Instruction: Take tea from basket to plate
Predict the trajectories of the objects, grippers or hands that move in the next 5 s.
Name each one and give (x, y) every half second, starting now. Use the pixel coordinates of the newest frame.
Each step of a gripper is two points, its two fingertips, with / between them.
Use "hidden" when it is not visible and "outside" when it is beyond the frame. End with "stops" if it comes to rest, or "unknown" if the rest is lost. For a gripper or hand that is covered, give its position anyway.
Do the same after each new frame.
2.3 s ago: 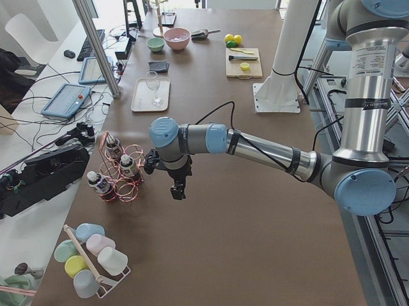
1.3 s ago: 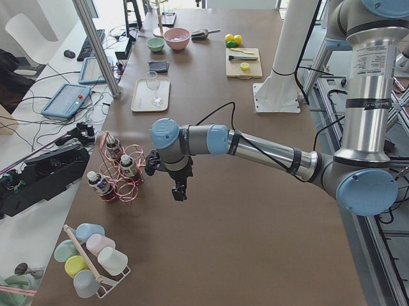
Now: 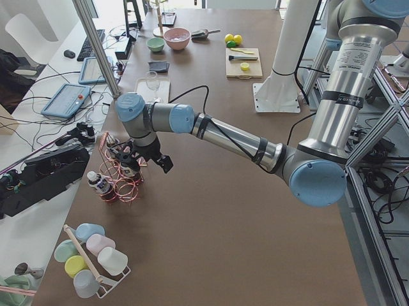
copper wire bottle basket: (122, 171) (122, 171) (122, 171) (122, 171) (122, 171) (122, 171) (122, 171) (122, 171) (122, 171) (131, 160) (143, 144)
tea bottle with white cap: (115, 150) (115, 150) (115, 150) (115, 150) (115, 150) (115, 150) (115, 150) (115, 150) (115, 150) (122, 140) (131, 126)
tea bottle with white cap: (130, 170) (130, 170) (130, 170) (130, 170) (130, 170) (130, 170) (130, 170) (130, 170) (130, 170) (139, 158) (150, 143)
tea bottle with white cap: (102, 186) (102, 186) (102, 186) (102, 186) (102, 186) (102, 186) (102, 186) (102, 186) (102, 186) (112, 175) (125, 161)
robot's left gripper: (166, 172)/(149, 161) (151, 162)/(131, 155) (136, 144)/(113, 141) (129, 142)/(107, 139) (121, 143)/(99, 140) (115, 143)/(93, 140) (116, 146)/(94, 143) (117, 148)/(95, 145) (114, 147)/(95, 144) (113, 146)/(96, 145) (112, 133)/(106, 133)
robot's right gripper: (196, 5)/outside (192, 5)/(192, 0) (189, 13)/(187, 9) (189, 21)/(185, 17) (192, 28)/(188, 24) (188, 25)/(184, 22) (186, 24)/(180, 21) (187, 26)/(182, 23) stops

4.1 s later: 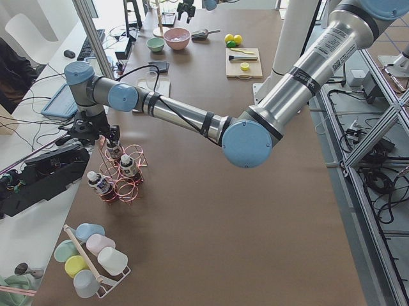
copper wire bottle basket: (122, 171) (134, 156) (146, 140) (167, 117) (200, 87) (217, 85) (232, 82) (230, 79) (229, 77) (226, 78) (223, 80)
tea bottle with white cap: (115, 150) (124, 137) (134, 123) (153, 101) (186, 73) (205, 71) (222, 70) (221, 67) (220, 65) (218, 66) (215, 68)
tea bottle with white cap: (130, 170) (142, 154) (153, 139) (174, 116) (207, 87) (225, 84) (240, 81) (238, 78) (237, 75) (234, 76) (230, 79)
tea bottle with white cap: (102, 186) (115, 172) (129, 157) (152, 134) (189, 103) (208, 99) (225, 95) (222, 91) (220, 88) (217, 88) (214, 90)
robot's left gripper: (113, 147)/(95, 145) (110, 145)/(99, 144) (117, 125)/(111, 125) (157, 80)/(151, 80) (199, 53)/(194, 53) (224, 57)/(219, 58) (237, 56)/(233, 57) (239, 49)/(235, 50) (233, 46)/(228, 46) (222, 49)/(218, 49) (217, 56)/(213, 56)
robot's right gripper: (187, 24)/(179, 21) (189, 25)/(180, 23) (189, 26)/(181, 23) (193, 29)/(182, 26) stops

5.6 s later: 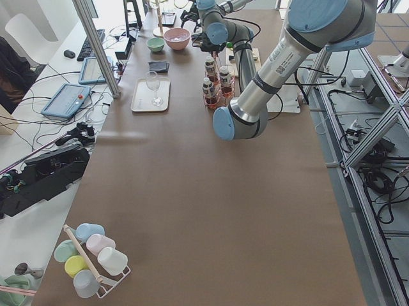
robot's right gripper: (194, 33)/(182, 29) (198, 36)/(185, 32) (204, 38)/(190, 35) (211, 43)/(197, 41) (219, 49)/(204, 48) (220, 56)/(206, 55) (220, 61)/(206, 60) (219, 63)/(206, 61) (215, 63)/(209, 63) (214, 60)/(209, 60) (213, 53)/(207, 53)

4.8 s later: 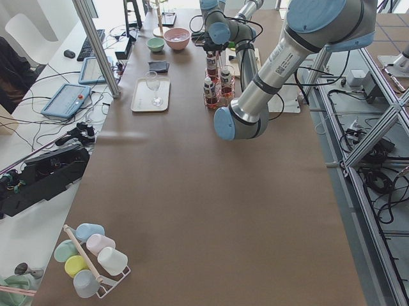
copper wire bottle basket: (219, 83) (217, 81) (214, 79) (214, 79) (215, 79) (218, 80) (217, 79) (216, 78) (209, 92) (200, 109) (190, 126)
tea bottle with white cap: (212, 64) (210, 61) (208, 58) (207, 56) (205, 51) (196, 41) (183, 40) (171, 40) (161, 46) (153, 53) (146, 60)
tea bottle with white cap: (226, 82) (224, 80) (221, 78) (221, 78) (222, 78) (224, 80) (223, 78) (223, 77) (215, 90) (206, 107) (196, 125)
tea bottle with white cap: (210, 93) (207, 91) (204, 89) (204, 90) (205, 90) (208, 92) (207, 91) (207, 91) (197, 105) (186, 123) (173, 140)
robot's left gripper: (220, 56)/(216, 56) (218, 54)/(214, 55) (217, 53)/(213, 54) (218, 53)/(213, 54) (219, 54)/(215, 54) (219, 54)/(215, 54) (219, 54)/(215, 54) (210, 52)/(206, 52) (193, 54)/(188, 54) (186, 82)/(180, 82) (177, 118)/(172, 118)
robot's right gripper: (213, 55)/(208, 55) (211, 50)/(206, 50) (208, 43)/(203, 43) (207, 40)/(202, 40) (205, 34)/(199, 34) (198, 22)/(192, 22) (183, 22)/(179, 20) (165, 28)/(162, 25) (149, 40)/(146, 37) (143, 48)/(140, 45) (145, 55)/(143, 52)

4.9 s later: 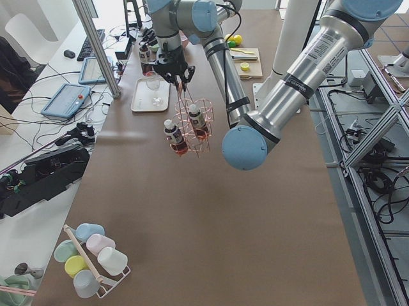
copper wire bottle basket: (192, 124) (176, 142) (160, 160) (146, 172) (139, 170) (139, 171) (141, 172) stops
tea bottle with white cap: (146, 60) hidden hidden hidden hidden hidden hidden (150, 73) hidden (150, 73) (150, 73)
tea bottle with white cap: (198, 122) (182, 141) (166, 160) (153, 171) (144, 169) (143, 170) (145, 170) stops
tea bottle with white cap: (176, 138) (158, 156) (141, 175) (126, 186) (115, 183) (115, 183) (119, 183) stops
robot's left gripper: (179, 114)/(174, 114) (157, 140)/(152, 139) (142, 151)/(137, 151) (131, 151)/(126, 151) (127, 144)/(122, 144) (122, 155)/(116, 155) (122, 153)/(115, 153) (135, 146)/(113, 146) (171, 150)/(148, 146) (196, 185)/(177, 175) (198, 206)/(185, 189)
robot's right gripper: (145, 54)/(142, 51) (147, 59)/(145, 57) (150, 63)/(147, 61) (151, 65)/(149, 62) (151, 65)/(148, 62) (153, 65)/(148, 59) (155, 64)/(149, 56) (166, 62)/(159, 55) (172, 53)/(166, 49) (175, 32)/(170, 28) (184, 11)/(183, 8)

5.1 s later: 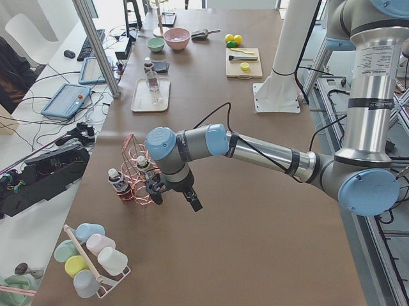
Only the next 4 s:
robot's left gripper: (198, 208)/(186, 190) (196, 216)/(191, 194) (191, 218)/(188, 196) (187, 220)/(187, 197) (187, 218)/(187, 195) (187, 218)/(187, 195) (187, 218)/(187, 195) (188, 221)/(188, 198) (189, 222)/(188, 199)
robot's right gripper: (186, 10)/(186, 7) (196, 4)/outside (199, 6)/(204, 0) (201, 9)/(206, 4) (201, 9)/(206, 4) (202, 10)/(205, 5) (201, 13)/(202, 8) (200, 13)/(201, 7) (200, 9)/(202, 3)

